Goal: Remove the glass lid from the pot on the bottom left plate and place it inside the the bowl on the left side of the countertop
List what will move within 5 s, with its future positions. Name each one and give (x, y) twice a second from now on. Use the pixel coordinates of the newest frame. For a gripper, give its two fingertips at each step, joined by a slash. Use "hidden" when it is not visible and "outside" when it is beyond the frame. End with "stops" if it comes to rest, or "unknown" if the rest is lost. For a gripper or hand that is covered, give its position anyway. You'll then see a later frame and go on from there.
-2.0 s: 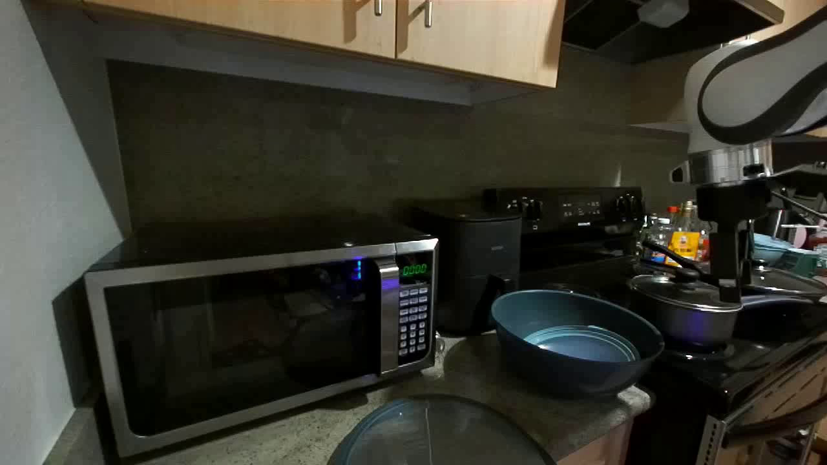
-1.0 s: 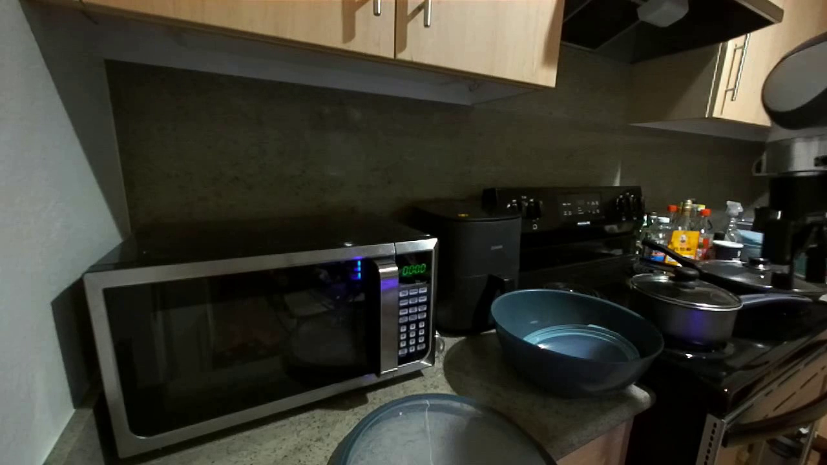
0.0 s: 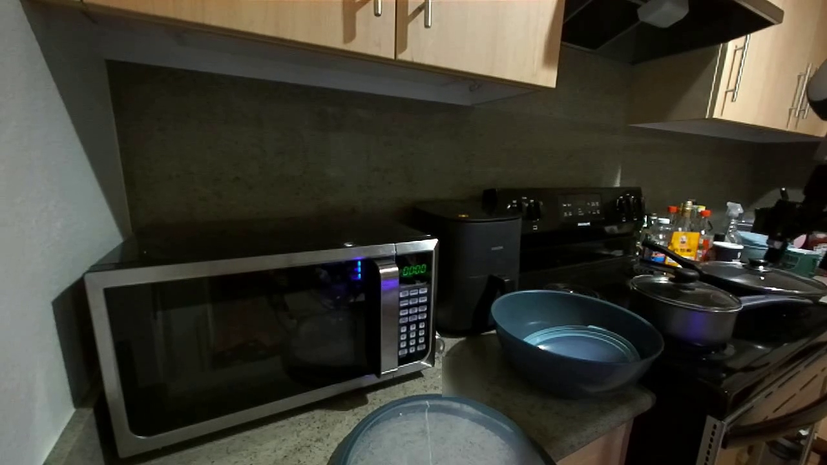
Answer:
gripper: (825, 270)/(773, 263) (785, 268)/(735, 259) (742, 263)/(695, 250) (734, 266)/(688, 254) (736, 276)/(689, 262) (734, 278)/(687, 264) (730, 280)/(684, 266) (721, 280)/(676, 269) (722, 285)/(677, 274) (717, 289)/(684, 281) (711, 288)/(696, 285)

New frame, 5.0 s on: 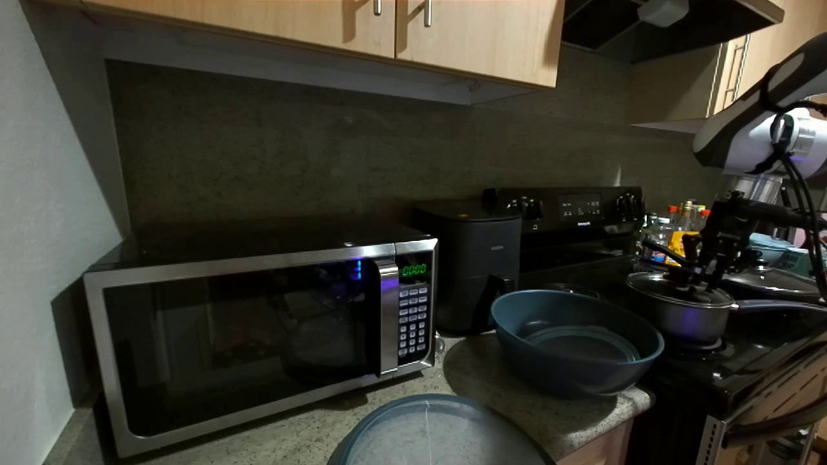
glass lid with black knob: (680, 287) (680, 287) (680, 287) (680, 287) (680, 287) (680, 287) (680, 287) (682, 287) (685, 287) (683, 278) (676, 267)
gripper: (711, 288)/(696, 285) (723, 288)/(687, 280) (729, 284)/(684, 275) (721, 271)/(678, 262) (708, 268)/(667, 260) (698, 269)/(659, 262) (702, 277)/(664, 270) (696, 278)/(673, 273) (695, 278)/(675, 274) (692, 268)/(672, 264) (691, 257)/(671, 253)

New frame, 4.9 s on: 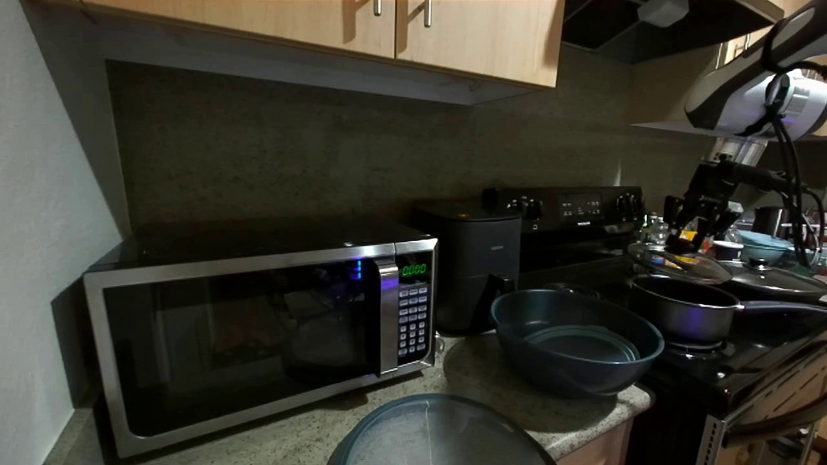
glass lid with black knob: (680, 262) (667, 279) (648, 291) (631, 294) (619, 293) (606, 303) (592, 316) (576, 331) (569, 345) stops
gripper: (691, 252)/(671, 247) (683, 266)/(663, 263) (652, 279)/(635, 281) (630, 276)/(615, 279) (625, 270)/(609, 272) (625, 298)/(609, 301) (616, 300)/(601, 302) (579, 313)/(565, 317) (580, 330)/(565, 334) (585, 317)/(559, 324) (578, 299)/(551, 305)

